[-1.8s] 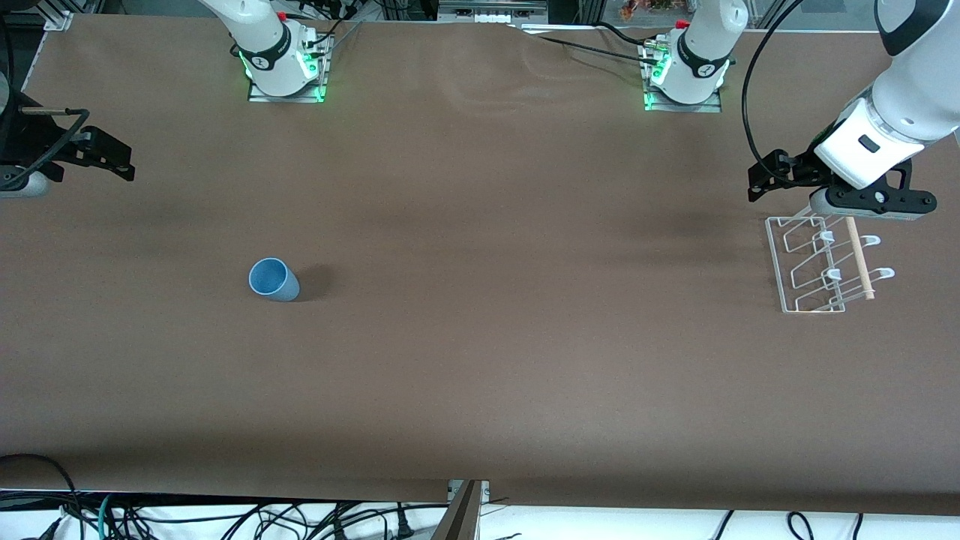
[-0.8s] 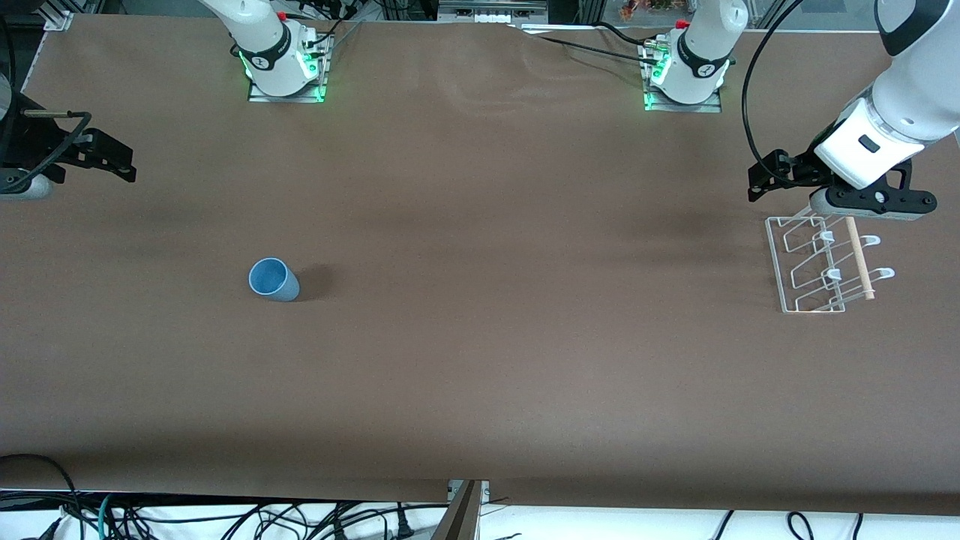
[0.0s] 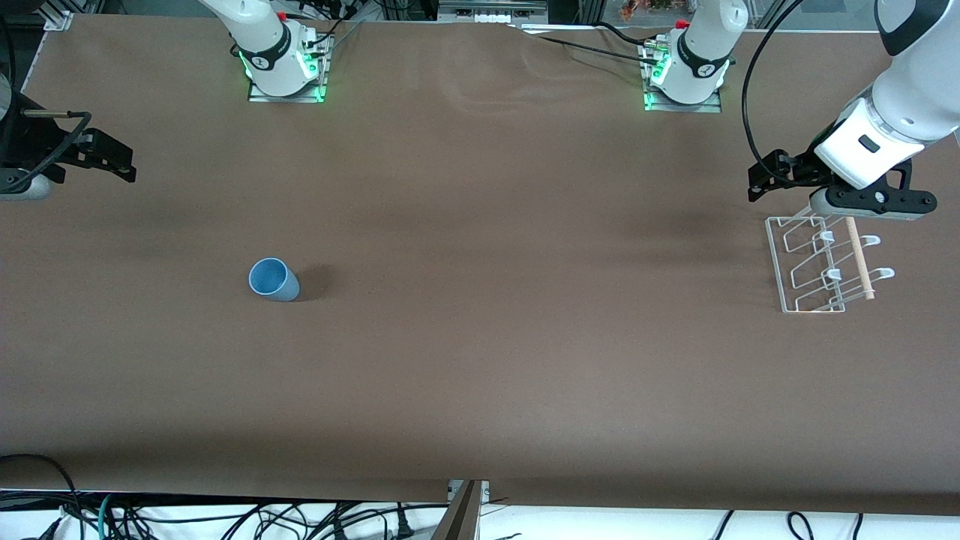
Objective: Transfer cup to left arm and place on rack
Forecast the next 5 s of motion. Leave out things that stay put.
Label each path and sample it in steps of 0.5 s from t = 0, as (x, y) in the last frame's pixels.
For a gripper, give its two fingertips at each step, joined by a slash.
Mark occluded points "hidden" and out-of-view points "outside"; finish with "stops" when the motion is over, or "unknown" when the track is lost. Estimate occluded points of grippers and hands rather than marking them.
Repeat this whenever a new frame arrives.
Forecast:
blue cup: (273, 279) (273, 279) (273, 279) (273, 279) (273, 279) (273, 279) (273, 279) (273, 279) (273, 278) (288, 279) (339, 273)
robot's right gripper: (66, 177)/(131, 176) (66, 177)/(131, 177) (70, 181)/(134, 181) (98, 218)/(157, 217) (149, 260)/(200, 258) (194, 278)/(238, 276) (213, 278)/(255, 276) (222, 275)/(261, 275) (250, 276)/(258, 276) (260, 281)/(262, 281) (313, 274)/(315, 274)

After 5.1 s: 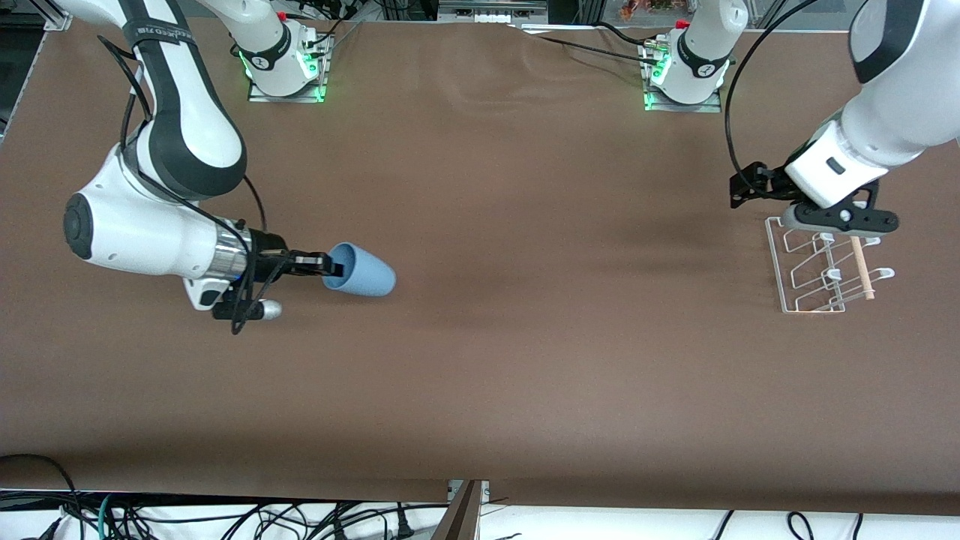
blue cup: (358, 270) (439, 255) (519, 239) (534, 233) (545, 228) (546, 226) (546, 228) (561, 229) (583, 230) (605, 231) hidden
robot's left gripper: (734, 202)/(789, 208) (703, 211)/(755, 221) (655, 213)/(696, 244) (616, 213)/(641, 263) (579, 211)/(590, 266) (557, 210)/(563, 264) (555, 214)/(557, 257) (555, 215)/(557, 256) (560, 213)/(561, 254) (622, 216)/(622, 256) (709, 223)/(709, 262)
robot's right gripper: (338, 271)/(340, 271) (431, 251)/(433, 251) (498, 245)/(500, 244) (521, 235)/(523, 234) (527, 230)/(529, 229) (525, 233)/(527, 233) (525, 233)/(527, 232) (523, 234)/(529, 232) (466, 254)/(491, 243) (362, 299)/(395, 278) (263, 319)/(303, 295)

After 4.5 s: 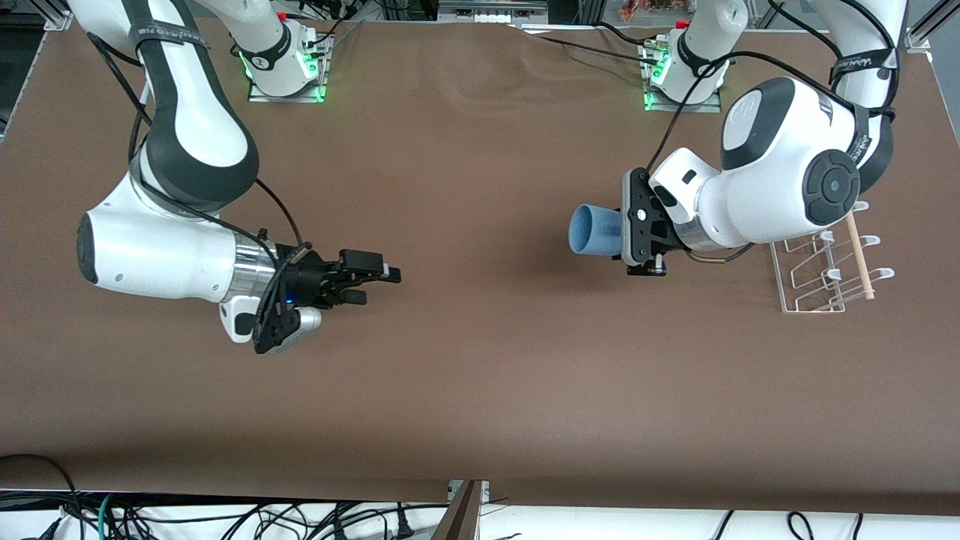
blue cup: (605, 231) hidden hidden hidden (846, 220) (850, 218) hidden hidden hidden hidden hidden
robot's left gripper: (619, 216)/(619, 256) (705, 223)/(705, 261) (781, 216)/(794, 253) (816, 200)/(842, 230) (830, 202)/(861, 228) (844, 198)/(876, 222) (846, 202)/(878, 227) (846, 207)/(877, 232) (840, 209)/(869, 234) (835, 212)/(863, 237) (825, 212)/(860, 244)
robot's right gripper: (365, 298)/(398, 277) (269, 319)/(309, 295) (118, 295)/(180, 273) (69, 230)/(137, 217) (83, 200)/(146, 196) stops

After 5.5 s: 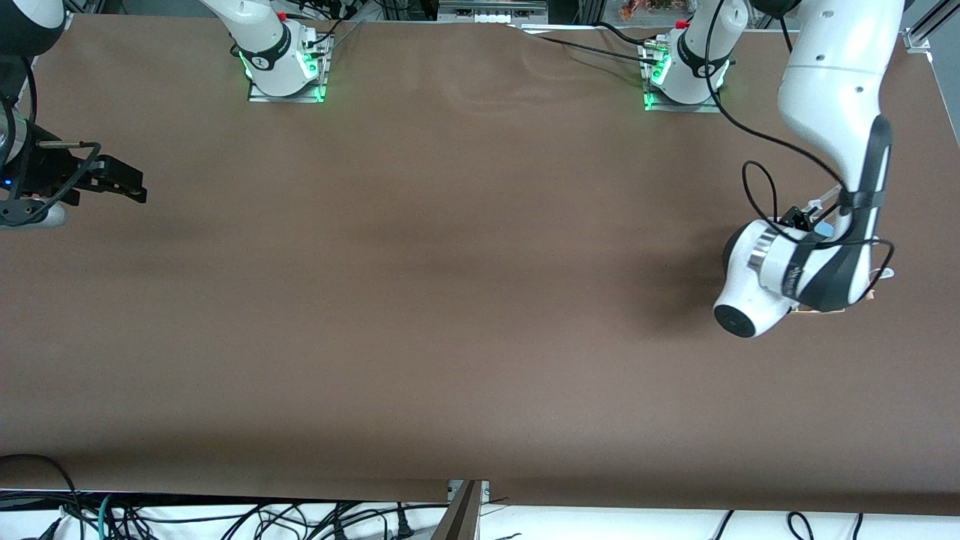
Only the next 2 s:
robot's left gripper: (817, 211)/(855, 241) (790, 210)/(840, 232) (748, 241)/(801, 256) (754, 239)/(810, 256) (759, 231)/(817, 239)

